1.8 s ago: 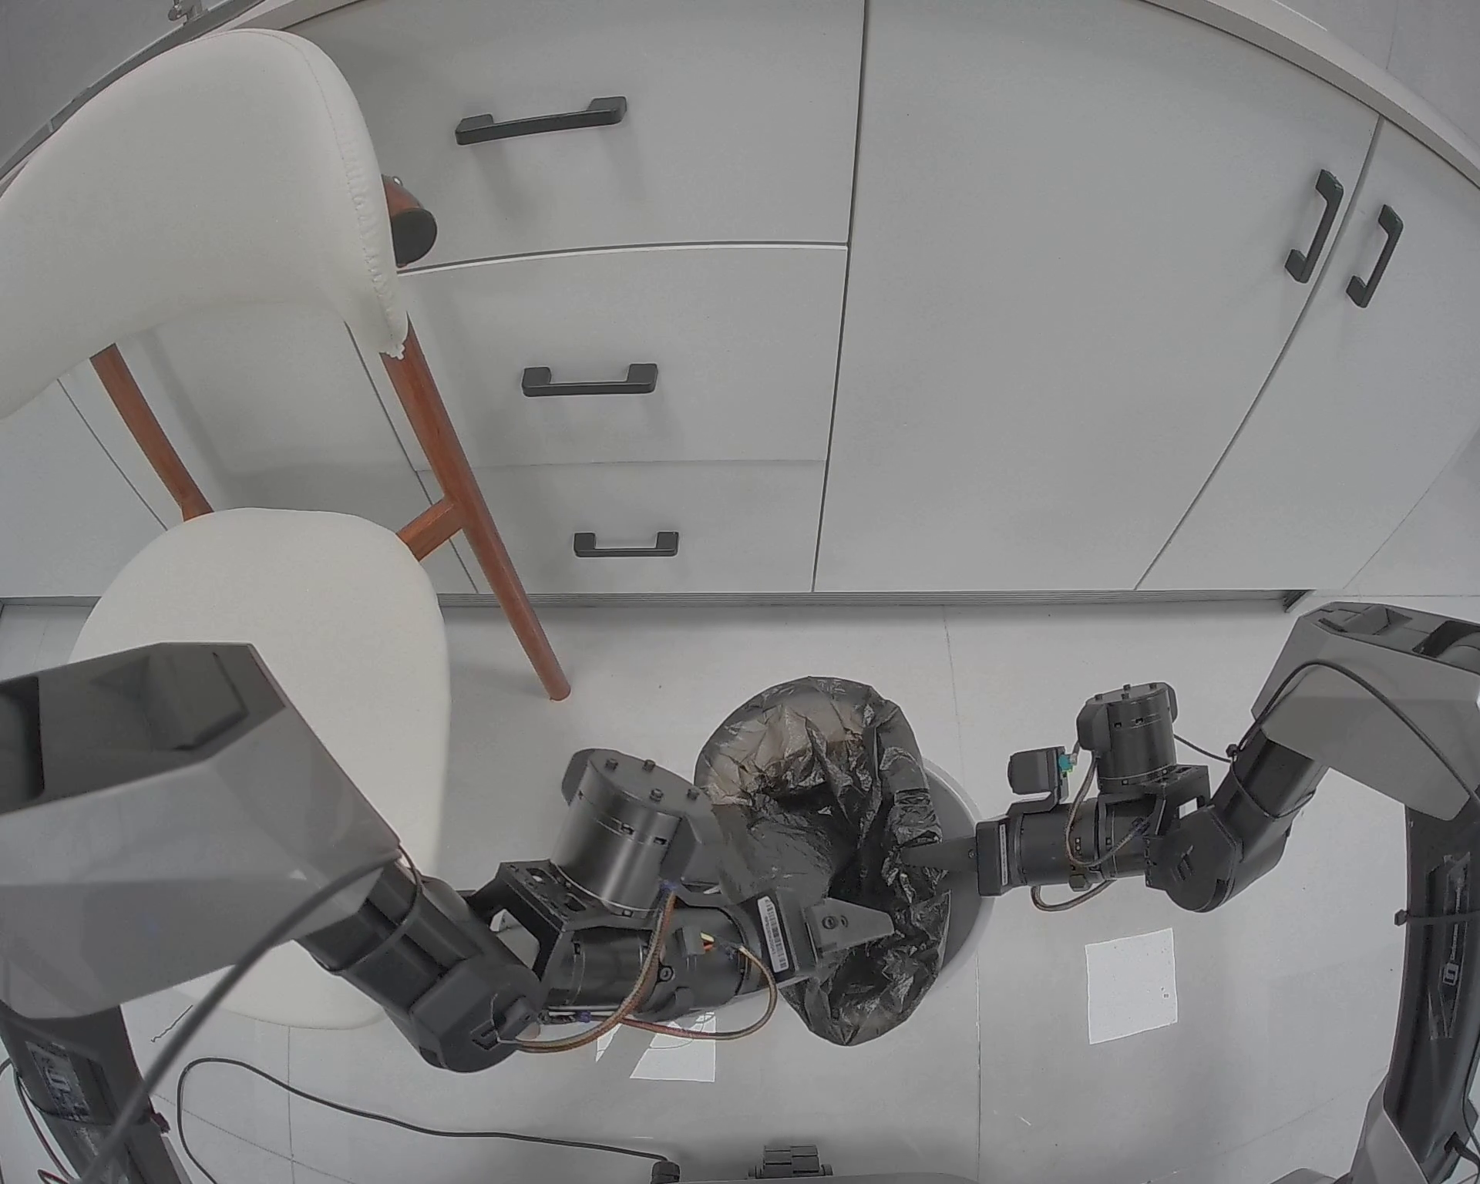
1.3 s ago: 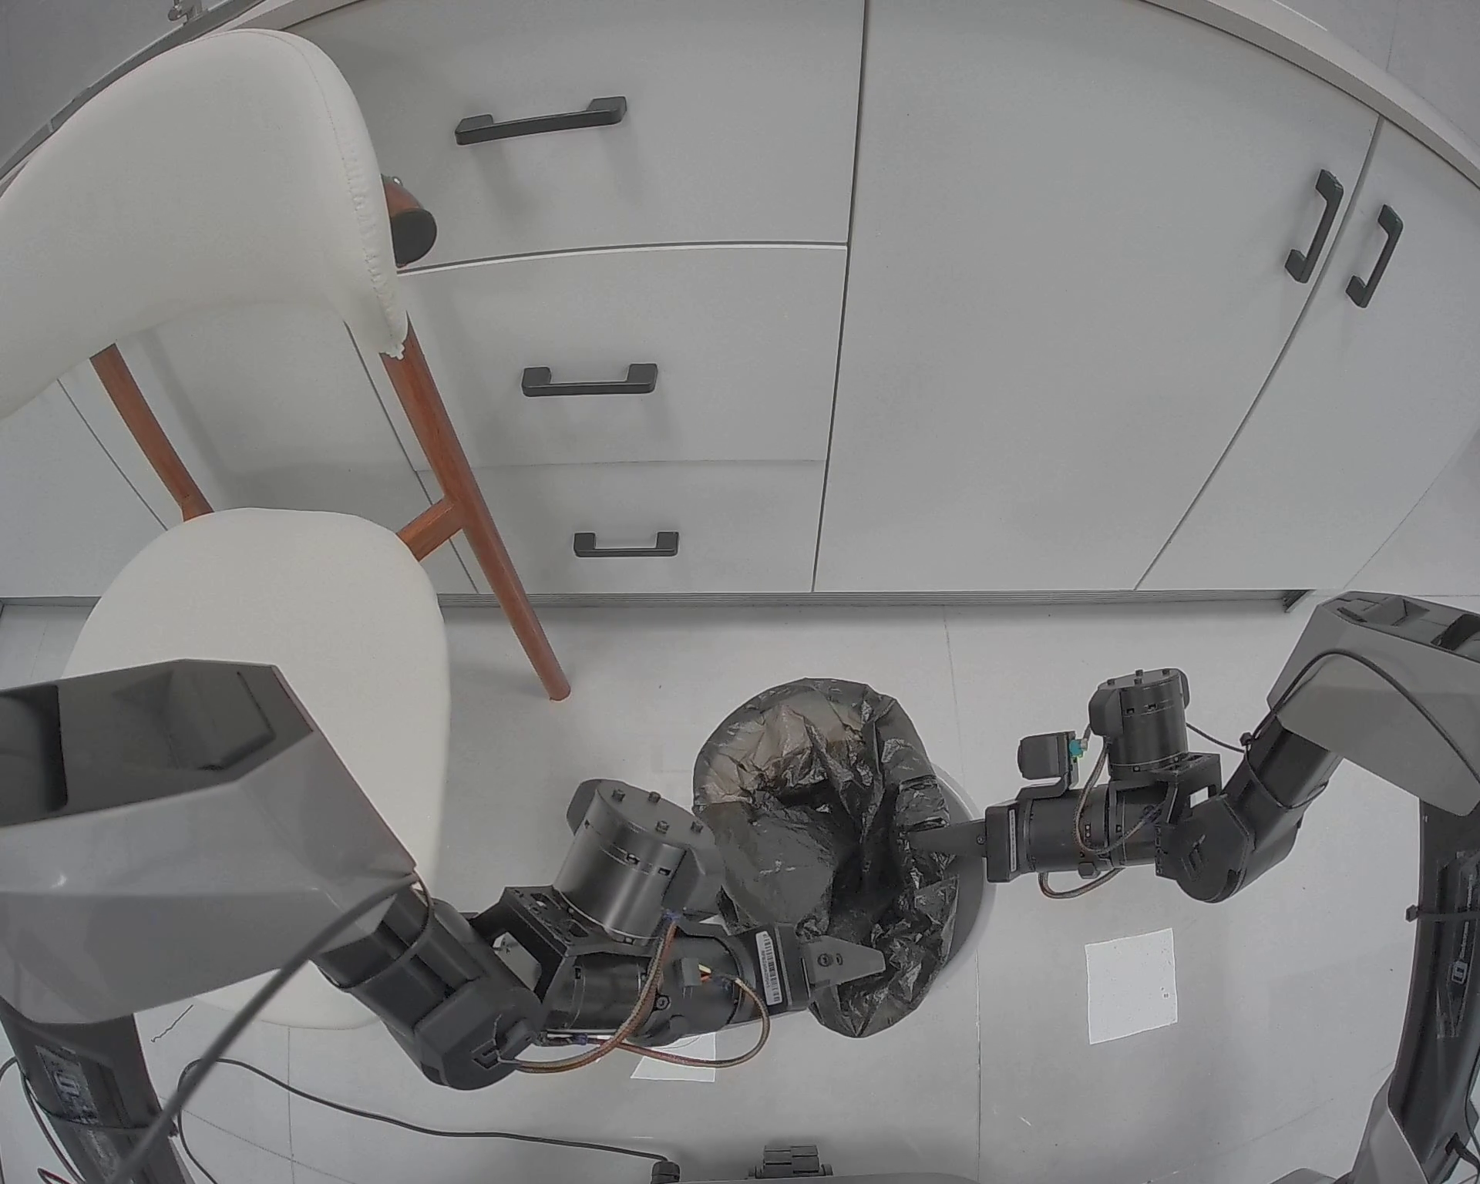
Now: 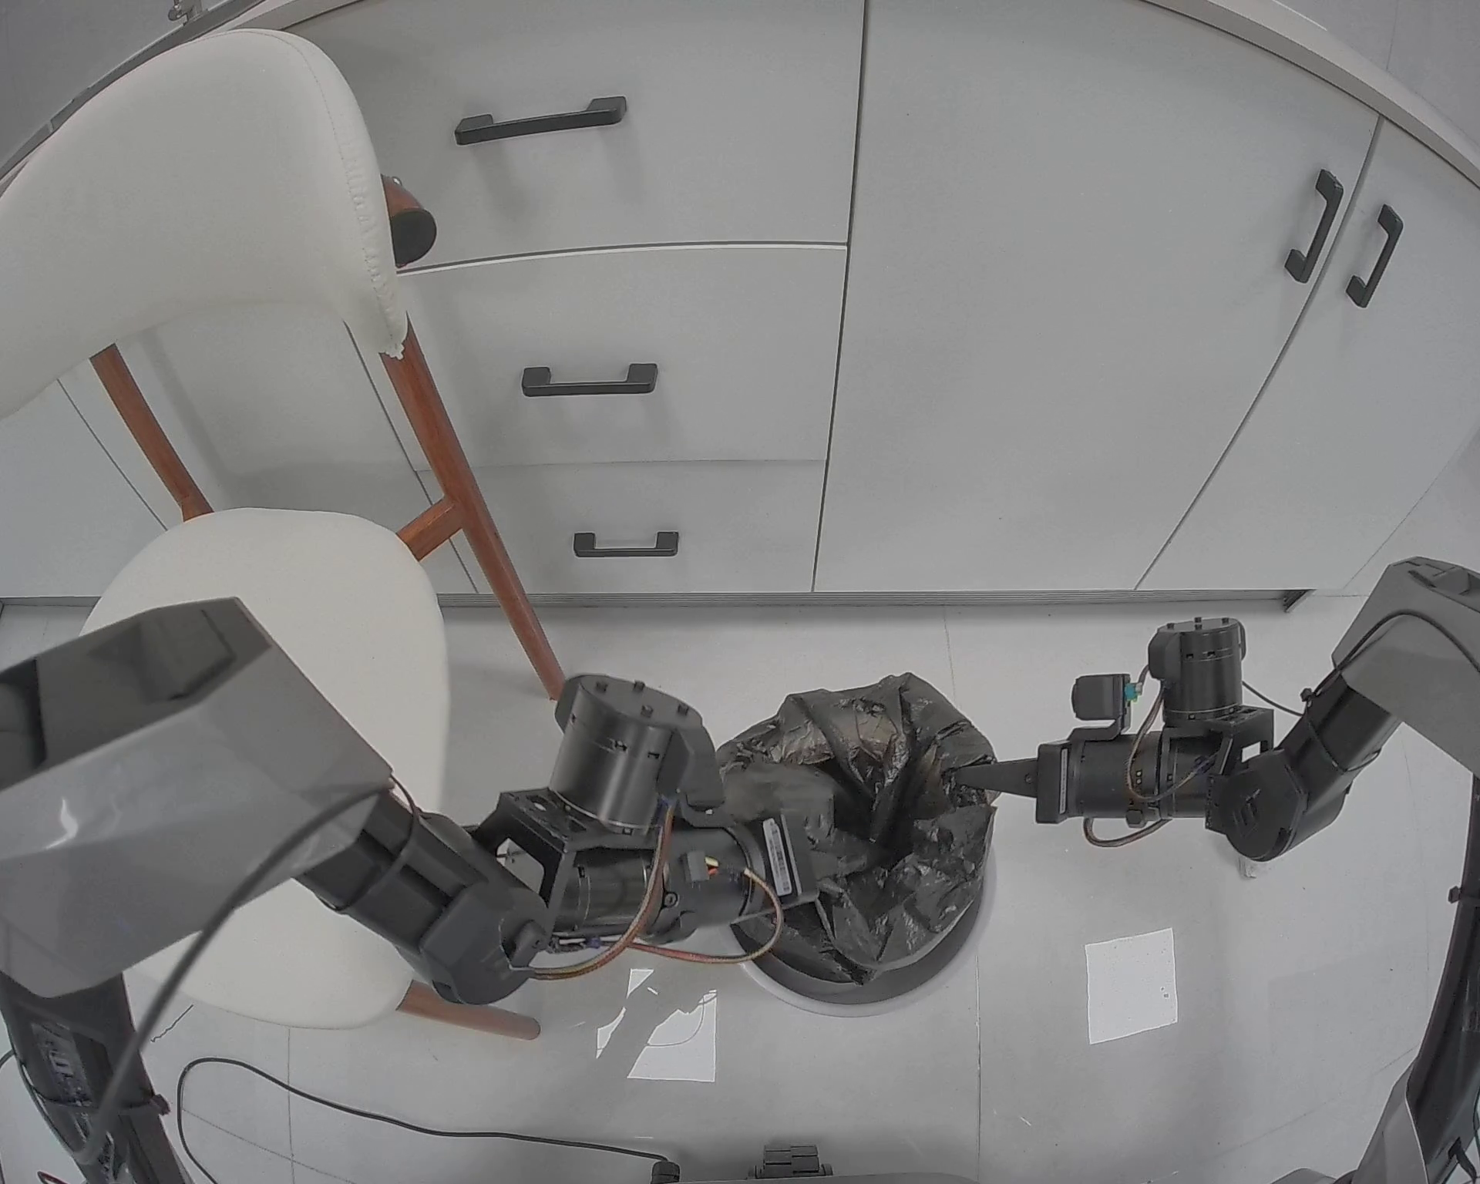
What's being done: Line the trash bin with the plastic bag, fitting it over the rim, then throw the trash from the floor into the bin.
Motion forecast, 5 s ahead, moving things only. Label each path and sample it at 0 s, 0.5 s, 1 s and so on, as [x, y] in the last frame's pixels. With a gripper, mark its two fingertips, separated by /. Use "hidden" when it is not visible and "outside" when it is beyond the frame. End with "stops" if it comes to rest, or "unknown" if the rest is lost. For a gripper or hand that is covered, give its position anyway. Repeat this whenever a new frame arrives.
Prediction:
black plastic bag: [856, 828] [893, 789] [897, 756] [897, 735] [889, 783] [898, 752] [900, 698] [906, 659] [919, 638] [942, 625] [969, 592]
crumpled white paper: [1267, 837] [1267, 837] [1267, 837] [1267, 837] [1267, 837] [1267, 837] [1267, 837] [1266, 826] [1264, 806] stops
robot's left gripper: [812, 870]/[817, 868] [856, 798]/[861, 795] [837, 836]/[842, 833] [833, 827]/[838, 824] [884, 1032]/[890, 1030] [882, 1040]/[888, 1039] [835, 869]/[840, 866] [801, 879]/[806, 877] [763, 950]/[807, 942] [737, 896]/[850, 863] [789, 837]/[896, 800]
robot's right gripper: [959, 769]/[961, 769] [1008, 715]/[1010, 714] [1024, 636]/[1025, 635] [1038, 565]/[1040, 564] [1030, 580]/[1032, 580] [1032, 579]/[1034, 578] [1036, 506]/[1038, 506] [1048, 488]/[1049, 488] [1057, 468]/[1059, 468] [1066, 428]/[1067, 428] [1082, 403]/[1084, 404]

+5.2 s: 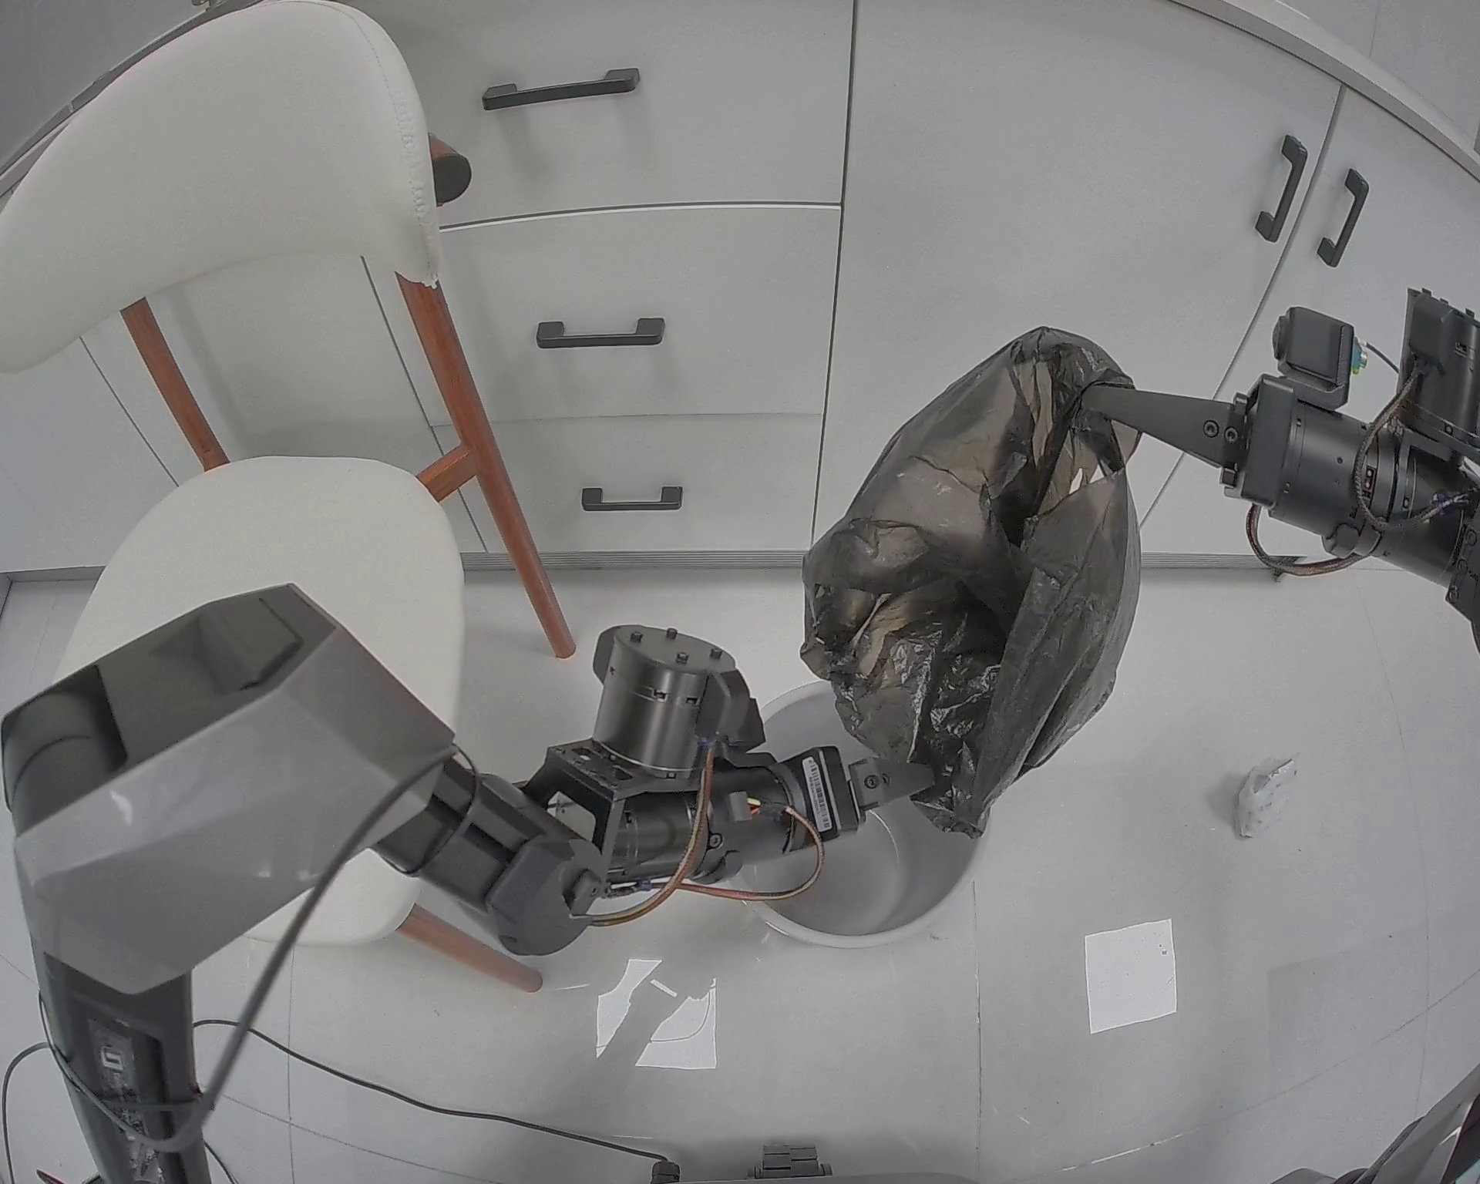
black plastic bag: [980, 574] [971, 618] [967, 619] [959, 618] [950, 619] [886, 649] [809, 686] [776, 718] [807, 745] [839, 772] [856, 794]
robot's left gripper: [806, 818]/[910, 780] [799, 778]/[902, 736] [790, 782]/[891, 740] [830, 764]/[894, 739] [841, 759]/[845, 757] [764, 855]/[768, 854] [699, 839]/[703, 837] [669, 827]/[673, 825] [691, 790]/[696, 788] [707, 763]/[711, 761] [701, 768]/[705, 766]
robot's right gripper: [1092, 392]/[1092, 393] [1097, 416]/[1098, 417] [1087, 413]/[1087, 414] [1089, 405]/[1089, 406] [1091, 412]/[1091, 413] [1035, 532]/[1035, 533] [898, 535]/[899, 536] [840, 619]/[841, 619] [931, 658]/[932, 659] [983, 651]/[985, 652] [1020, 683]/[1021, 683]

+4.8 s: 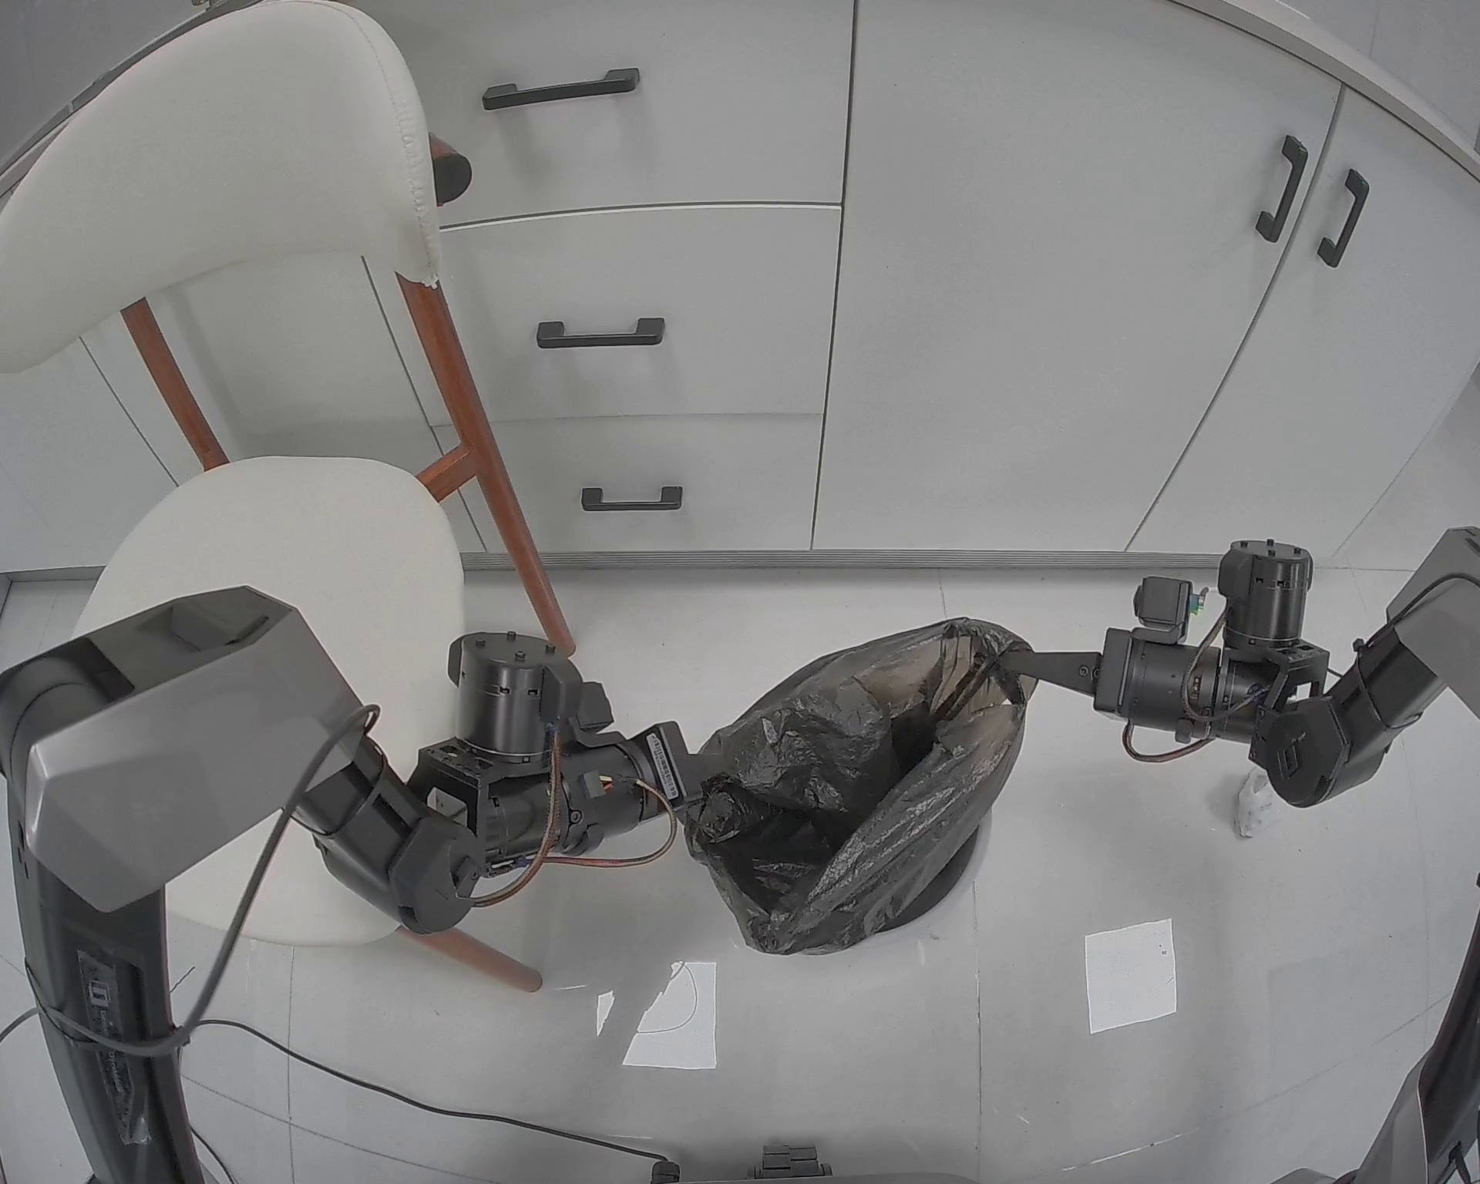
black plastic bag: [858, 789] [852, 802] [846, 816] stops
robot's left gripper: [703, 768]/[707, 766] [698, 765]/[702, 762] [700, 758]/[704, 756] [738, 733]/[742, 731] [736, 776]/[741, 775] [705, 776]/[710, 775] [698, 777]/[703, 775] [691, 776]/[696, 774] stops
robot's right gripper: [1008, 658]/[1009, 659] [1037, 717]/[1038, 717] [1035, 725]/[1069, 731] [950, 687]/[984, 684] [845, 757]/[887, 748] [813, 832]/[864, 818] [804, 851]/[855, 833] [804, 854]/[854, 832] [815, 837]/[852, 820] [823, 872]/[825, 871] [813, 841]/[815, 839]

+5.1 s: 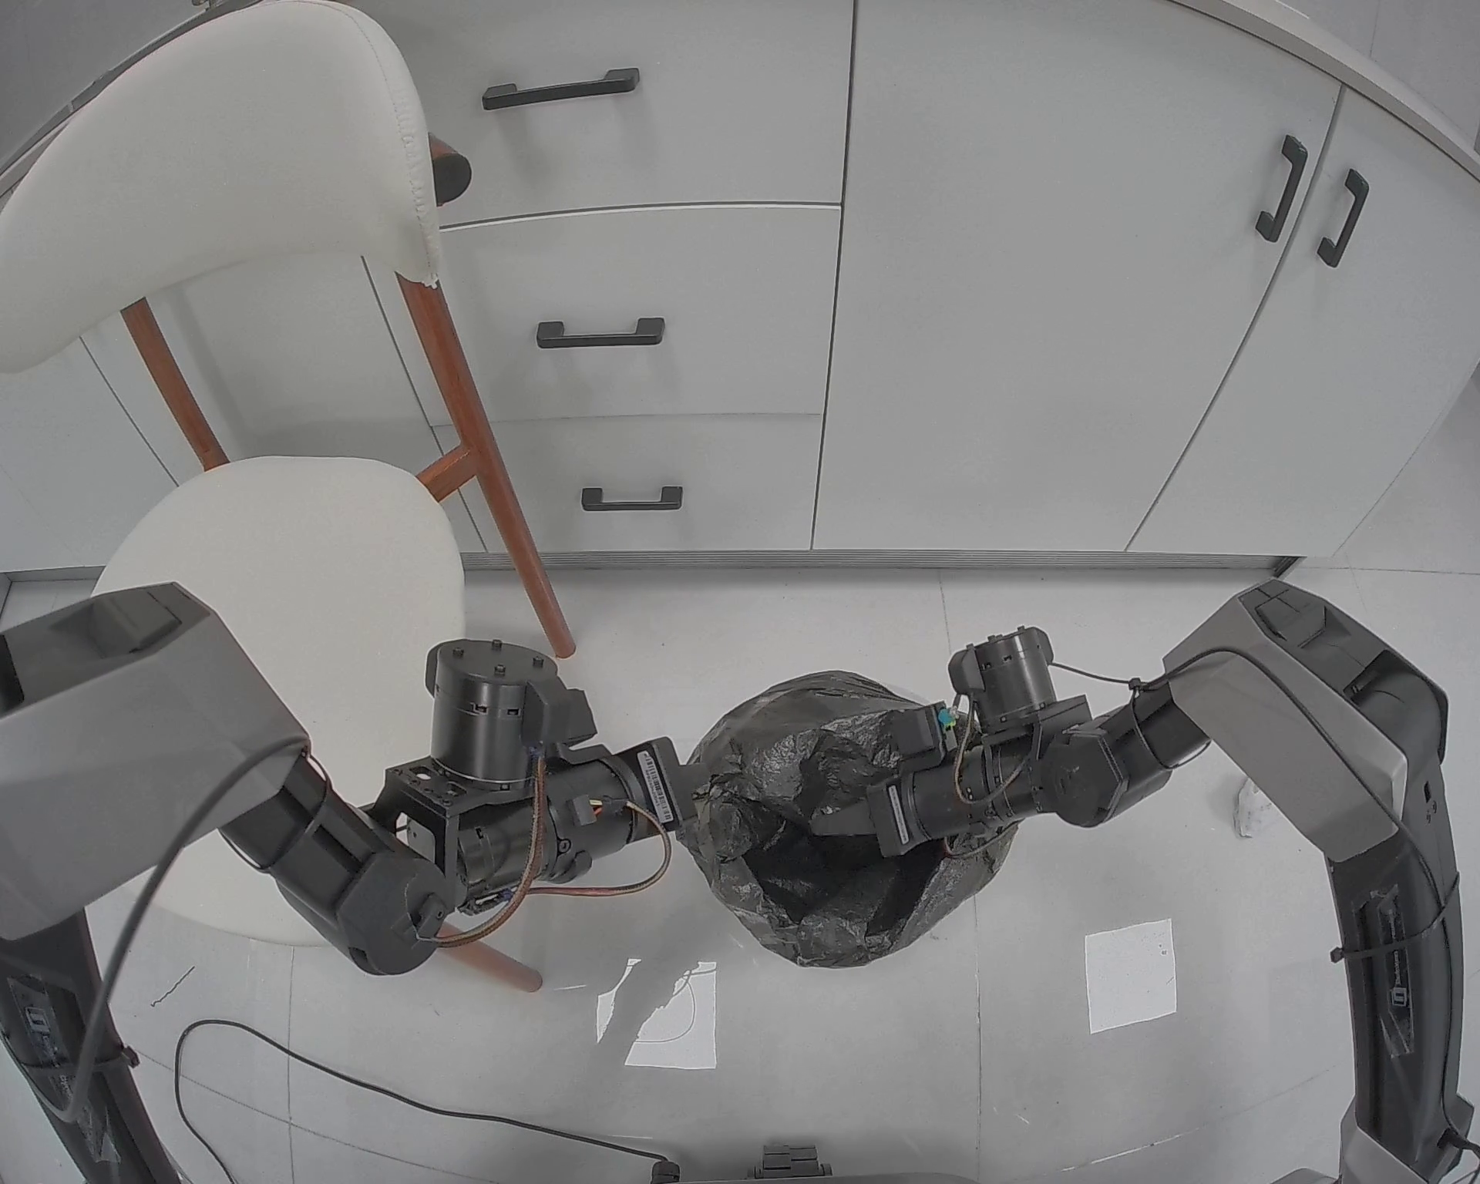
robot's left gripper: [683, 777]/[688, 775] [678, 778]/[683, 776] [664, 799]/[669, 797] [662, 800]/[667, 798] [659, 804]/[664, 802] [663, 805]/[668, 804] [665, 803]/[670, 802] [666, 806]/[671, 805] [665, 812]/[669, 810] [660, 823]/[666, 821] [655, 845]/[660, 844]
robot's right gripper: [814, 818]/[816, 816] [832, 669]/[835, 668] [831, 610]/[834, 609] [827, 710]/[830, 709] [809, 726]/[812, 725] [823, 826]/[826, 824] [797, 828]/[800, 826] [775, 781]/[777, 778] [801, 717]/[804, 715] [815, 661]/[819, 658] [857, 769]/[860, 767]

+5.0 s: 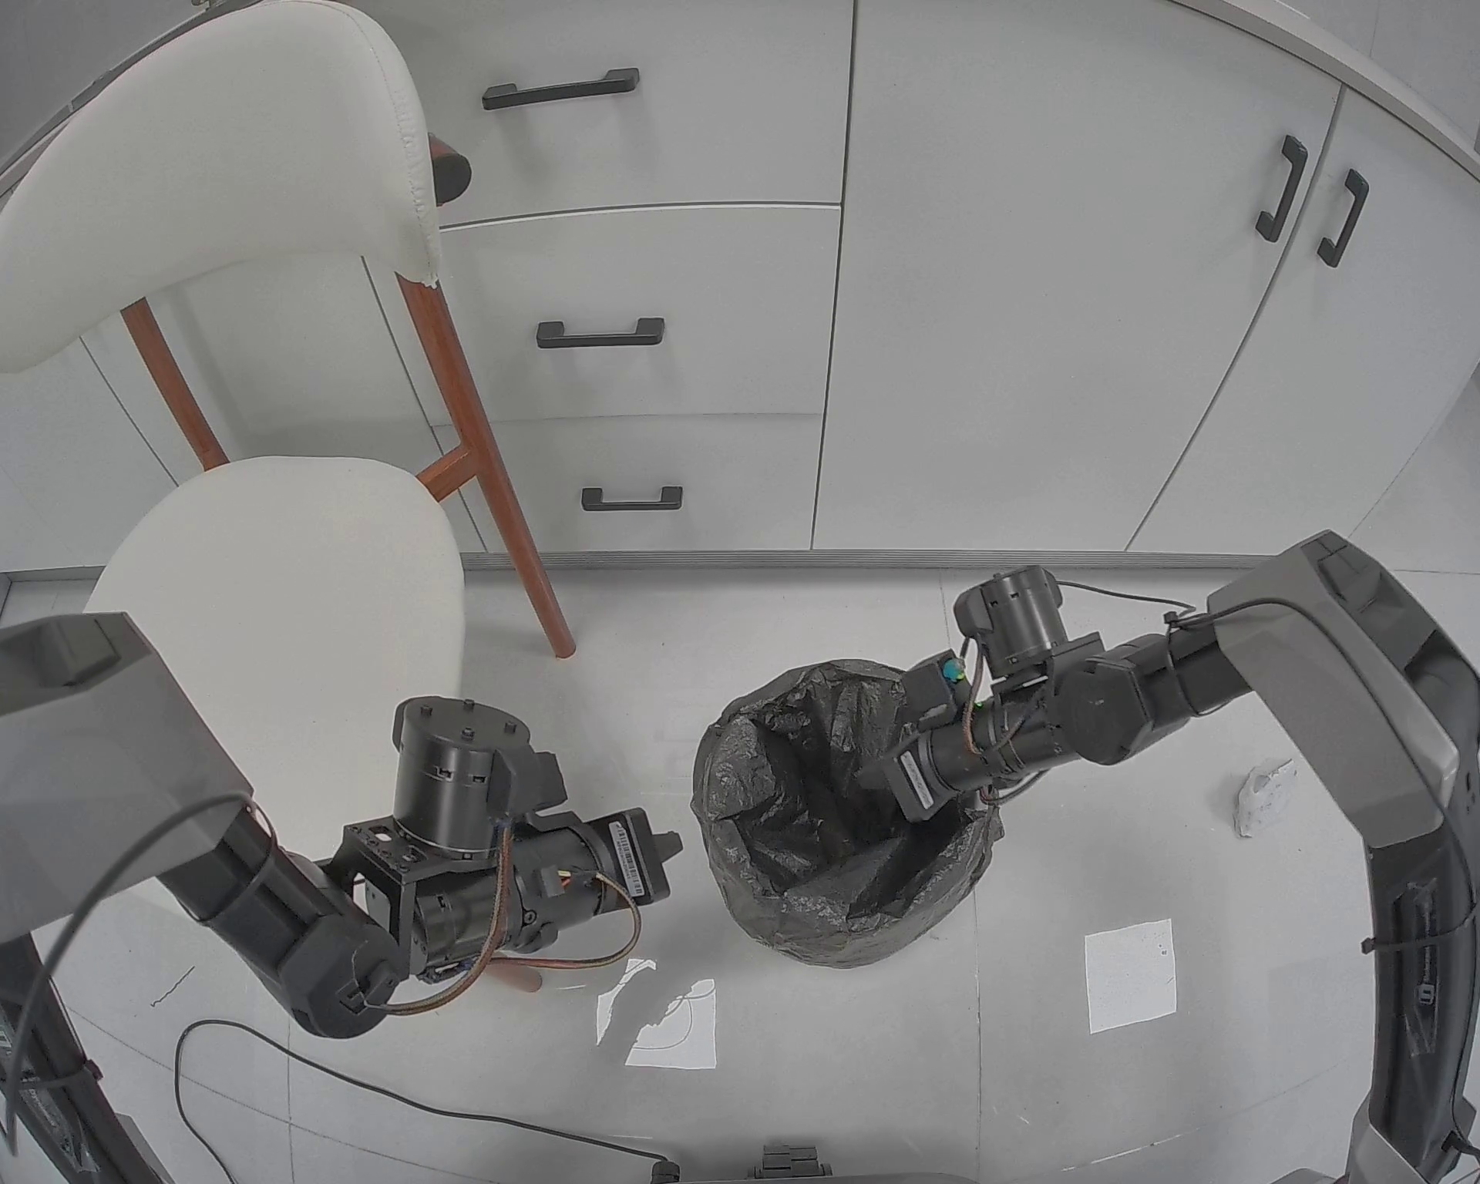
black plastic bag: [844, 812] [825, 812] [807, 812] [756, 812] [684, 823] [680, 828] [622, 831] [543, 835] [532, 846] [532, 840] [534, 807]
crumpled white paper: [1263, 798] [1255, 799] [1247, 800] [1221, 802] [1184, 816] [1182, 819] [1144, 828] [1094, 839] [1087, 849] [1086, 843] [1083, 817]
robot's left gripper: [655, 845]/[660, 844] [639, 876]/[644, 874] [630, 883]/[634, 880] [653, 898]/[657, 896] [665, 930]/[701, 922] [607, 933]/[709, 899] [614, 926]/[717, 893] [651, 931]/[760, 900] [661, 913]/[774, 876] stops
robot's right gripper: [857, 769]/[860, 767] [964, 796]/[968, 794] [1091, 821]/[1095, 819] [1107, 839]/[1184, 813] [1115, 837]/[1192, 814] [1123, 839]/[1199, 817] [1130, 859]/[1206, 835] [1129, 860]/[1205, 832] [1116, 843]/[1193, 811] [1094, 824]/[1167, 803] [1106, 823]/[1177, 808]

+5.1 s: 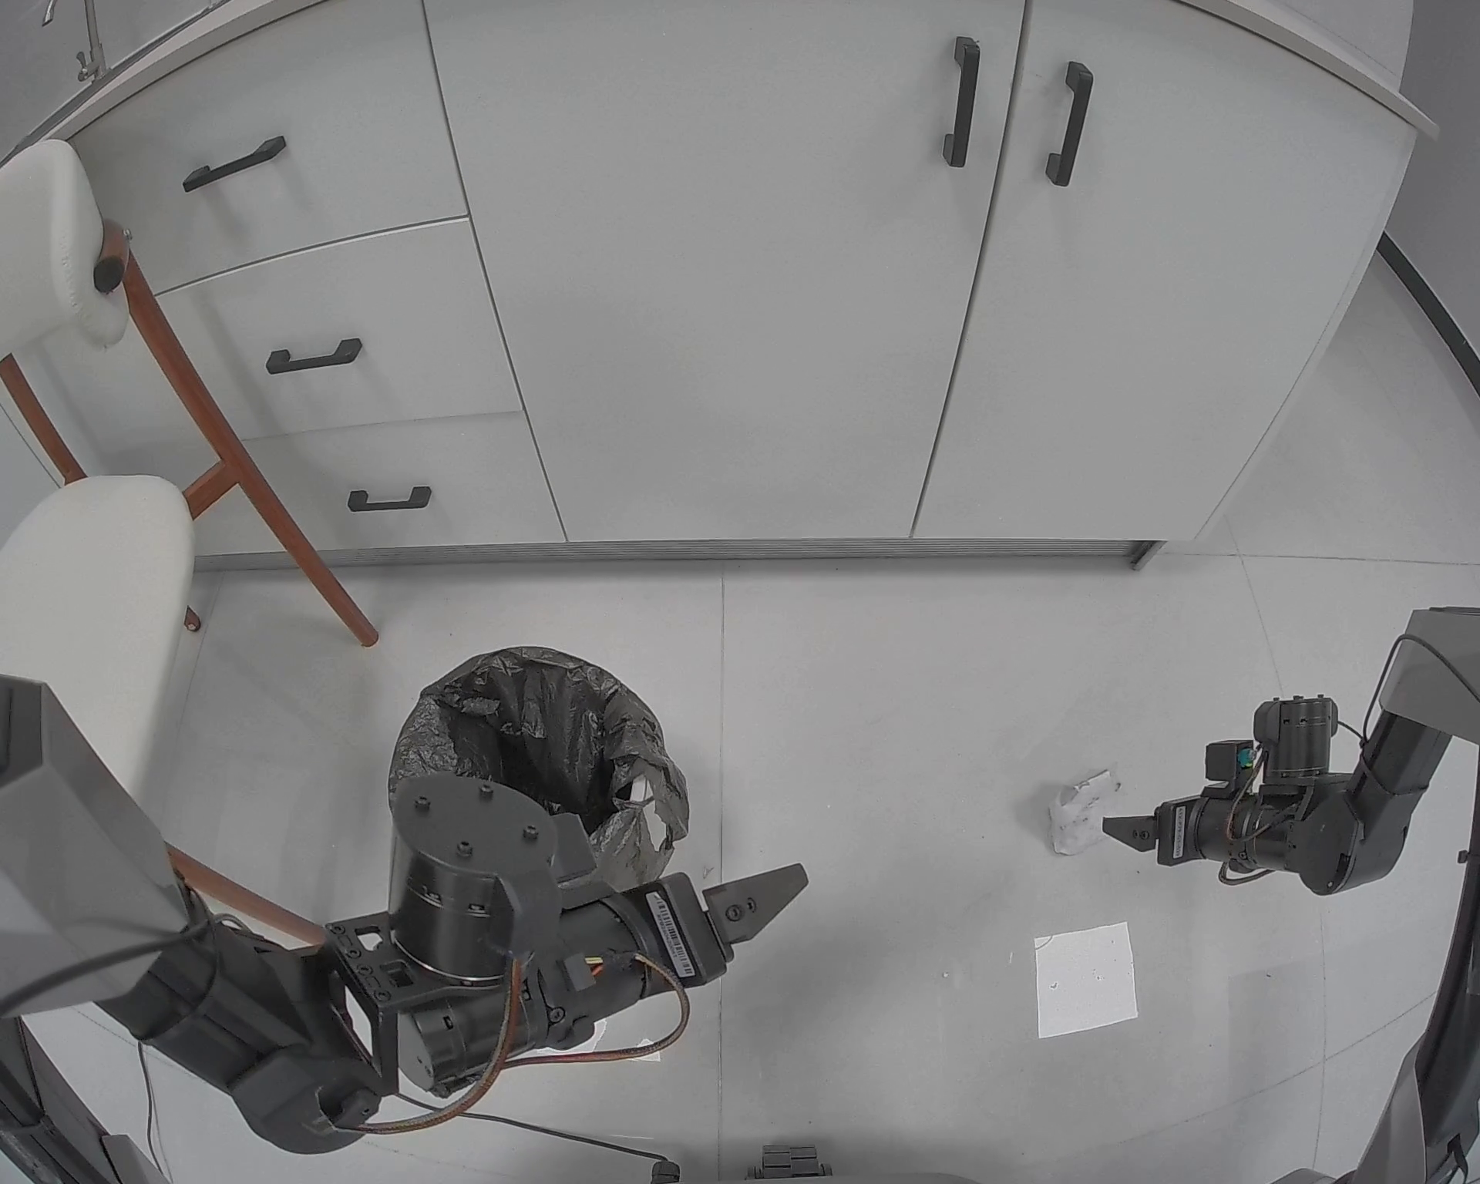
black plastic bag: [534, 800] [536, 796] [532, 830] stops
crumpled white paper: [1082, 812] [1082, 807] [1087, 837] [1087, 844] [1087, 846] [1087, 846] [1087, 847] [1085, 857] [1082, 870] stops
robot's right gripper: [1106, 817]/[1176, 802] [1087, 777]/[1156, 767] [1087, 760]/[1152, 755] [1080, 784]/[1145, 775] [1077, 799]/[1143, 791] [1059, 809]/[1125, 801] [1058, 816]/[1124, 808] [1087, 817]/[1092, 816] [1089, 803]/[1092, 803] [1074, 789]/[1143, 781] [1058, 815]/[1132, 807]

